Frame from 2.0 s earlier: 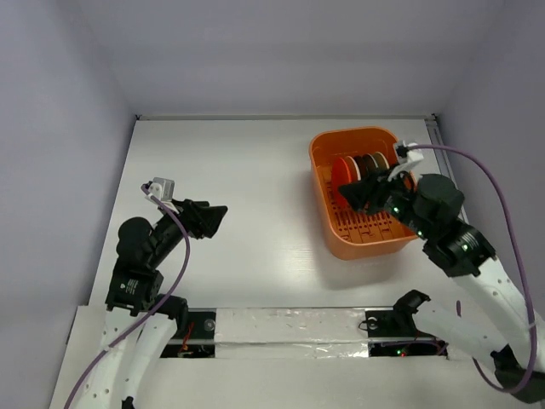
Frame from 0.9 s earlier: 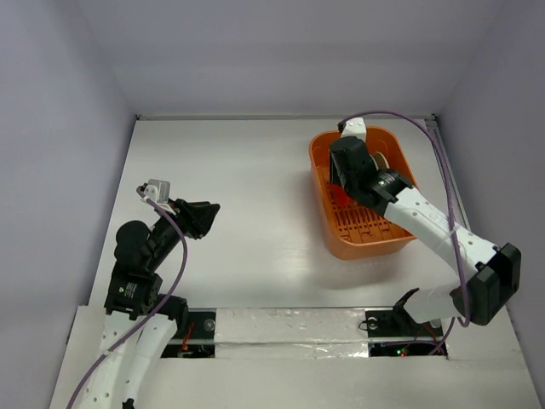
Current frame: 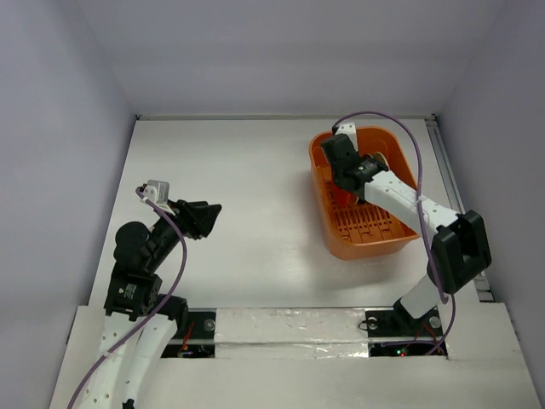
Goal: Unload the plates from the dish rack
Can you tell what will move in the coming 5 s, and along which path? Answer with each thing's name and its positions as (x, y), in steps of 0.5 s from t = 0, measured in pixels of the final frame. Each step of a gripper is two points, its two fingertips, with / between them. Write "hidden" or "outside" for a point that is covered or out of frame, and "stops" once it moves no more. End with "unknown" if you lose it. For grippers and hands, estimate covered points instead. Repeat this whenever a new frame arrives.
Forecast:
orange plate: (342, 181) (335, 177) (343, 153) (246, 180) (235, 205) (239, 206) stops
cream plate with dark patch: (351, 180) (351, 180) (351, 180) (351, 180) (351, 180) (351, 180) hidden (351, 180) (351, 180) (347, 177) (348, 156)
right gripper: (337, 182)/(343, 181) (339, 177)/(344, 176) (355, 162)/(358, 159) (264, 176)/(267, 172) (248, 199)/(251, 195) (253, 203)/(256, 198) (291, 188)/(298, 184) (338, 184)/(348, 181) (346, 186)/(355, 183) (345, 181)/(351, 179) (357, 166)/(360, 163)

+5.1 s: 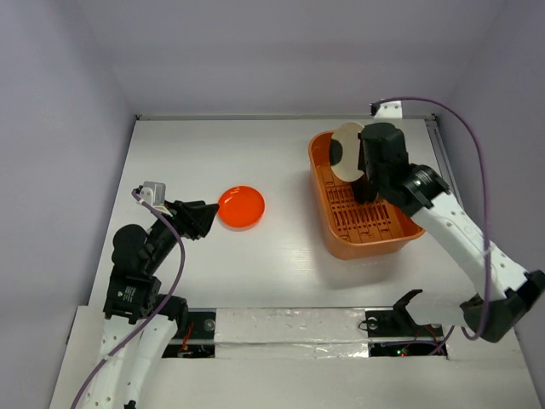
cream plate with dark patch: (348, 152) (251, 176) (237, 200) (237, 203) (241, 207) stops
black plate: (360, 179) (360, 179) (360, 179) (360, 179) (360, 179) (360, 179) (360, 179) (360, 179) (359, 174) (336, 165) (261, 177)
right gripper: (359, 163)/(363, 159) (271, 171)/(274, 168) (253, 195)/(256, 192) (254, 197)/(257, 193) (258, 196)/(261, 188) (300, 180)/(308, 176) (360, 173)/(369, 171) (355, 179)/(364, 177) (358, 175)/(363, 173) (345, 166)/(349, 164) (281, 175)/(285, 172)

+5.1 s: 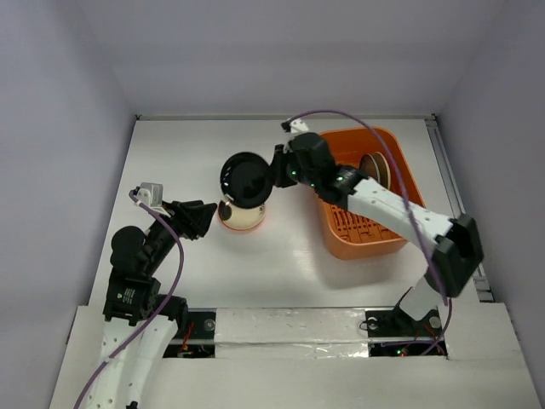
black plate: (247, 180) (240, 200) (240, 208) stops
blue patterned plate: (370, 177) (370, 177) (370, 177) (370, 177) (370, 177) (370, 177) (368, 173) (354, 155) (309, 155) (236, 202) (238, 205)
right gripper: (268, 177)/(272, 174) (258, 195)/(261, 191) (255, 202)/(259, 195) (281, 188)/(288, 183) (330, 182)/(340, 179) (364, 182)/(372, 180) (366, 178)/(371, 176) (362, 164)/(366, 161) (325, 166)/(328, 162) (250, 202)/(255, 198) (250, 206)/(254, 199)

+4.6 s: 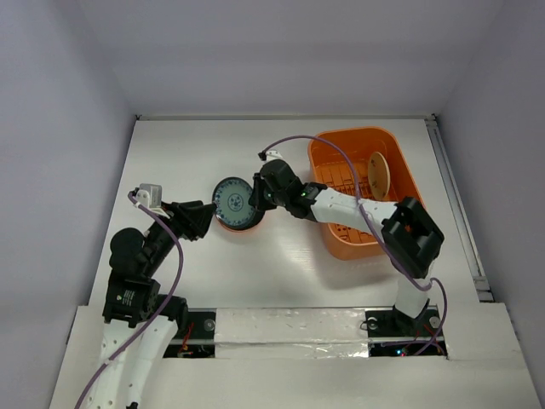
beige floral plate: (379, 176) (379, 176) (379, 176) hidden hidden (379, 176) (376, 159) (330, 146) (263, 172) (238, 199) (240, 203)
right gripper: (250, 202)/(254, 198) (250, 207)/(254, 200) (277, 196)/(283, 190) (347, 170)/(358, 168) (358, 174)/(367, 172) (369, 178)/(376, 176) (374, 167)/(379, 165) (340, 154)/(344, 151) (279, 176)/(284, 172) (254, 199)/(258, 195) (252, 203)/(258, 197)

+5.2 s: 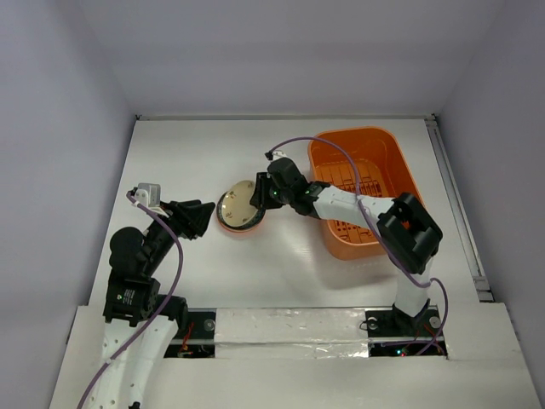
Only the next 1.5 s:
right gripper: (250, 204)/(257, 197) (256, 204)/(260, 189) (307, 173)/(322, 168) (397, 165)/(421, 167)

